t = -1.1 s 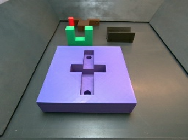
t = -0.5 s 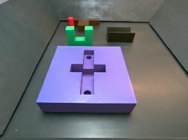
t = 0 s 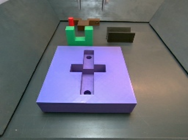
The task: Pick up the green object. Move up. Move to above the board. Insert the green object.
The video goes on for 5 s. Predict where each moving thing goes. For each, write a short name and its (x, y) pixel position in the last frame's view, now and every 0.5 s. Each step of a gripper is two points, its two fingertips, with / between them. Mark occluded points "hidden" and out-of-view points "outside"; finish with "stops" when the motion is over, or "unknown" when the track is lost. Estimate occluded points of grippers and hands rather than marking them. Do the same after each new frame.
green U-shaped block: (80, 37) (80, 37) (80, 37) (79, 37) (80, 36) (81, 36) (82, 35) (82, 25) (79, 1) hidden hidden
robot gripper: (80, 10)/(103, 11) (79, 25)/(102, 26) (78, 32)/(101, 34) (78, 38)/(100, 39) (82, 37)/(97, 37) (85, 36)/(95, 36) (86, 35)/(96, 35) (88, 34)/(98, 34) outside outside outside

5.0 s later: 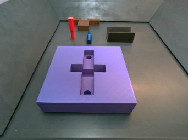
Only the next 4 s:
green U-shaped block: hidden hidden hidden (83, 7) (87, 30) (89, 48) (88, 54) (86, 57) (87, 63)
robot gripper: outside outside outside outside outside (96, 47)/(113, 46) (94, 54)/(110, 53) (92, 56)/(108, 56) (92, 62)/(107, 62)

